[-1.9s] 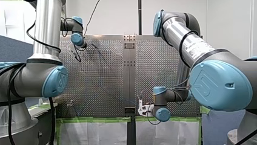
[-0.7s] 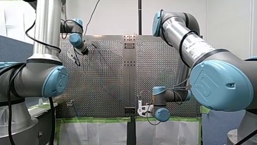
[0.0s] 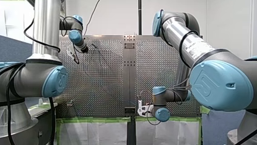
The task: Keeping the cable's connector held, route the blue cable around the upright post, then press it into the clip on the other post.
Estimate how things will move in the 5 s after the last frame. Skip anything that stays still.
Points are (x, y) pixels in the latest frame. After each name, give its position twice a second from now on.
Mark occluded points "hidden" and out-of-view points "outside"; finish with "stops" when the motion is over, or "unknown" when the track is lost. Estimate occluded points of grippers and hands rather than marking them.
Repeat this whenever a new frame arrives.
robot's left gripper: (86, 50) (87, 47) (88, 46) (86, 40) (89, 34) (90, 41) (90, 41) (90, 42) (94, 39) (102, 44) (107, 51)

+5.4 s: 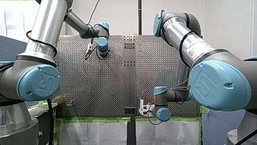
robot's left gripper: (106, 54) (104, 55) (104, 61) (103, 65) (103, 74) (102, 81) (103, 88) (106, 92) (112, 96) (117, 97) (123, 99)

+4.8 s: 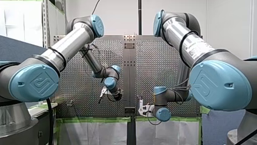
robot's left gripper: (121, 98) (127, 100) (133, 101) (134, 101) (136, 101) (140, 100) (138, 100) (137, 98) (133, 102) stops
robot's right gripper: (150, 108) (150, 107) (149, 107) (150, 106) (149, 106) (149, 106) (149, 106) (150, 105) (152, 104) (154, 103) (157, 102)

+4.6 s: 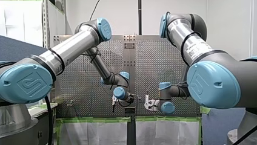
robot's right gripper: (155, 103) (158, 102) (162, 101) (166, 101) (167, 101) (169, 99) stops

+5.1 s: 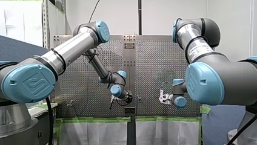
robot's left gripper: (132, 100) (132, 100) (134, 100) (136, 99) (137, 99) (137, 94) (131, 88) (124, 86) (119, 83) (116, 75) (116, 74)

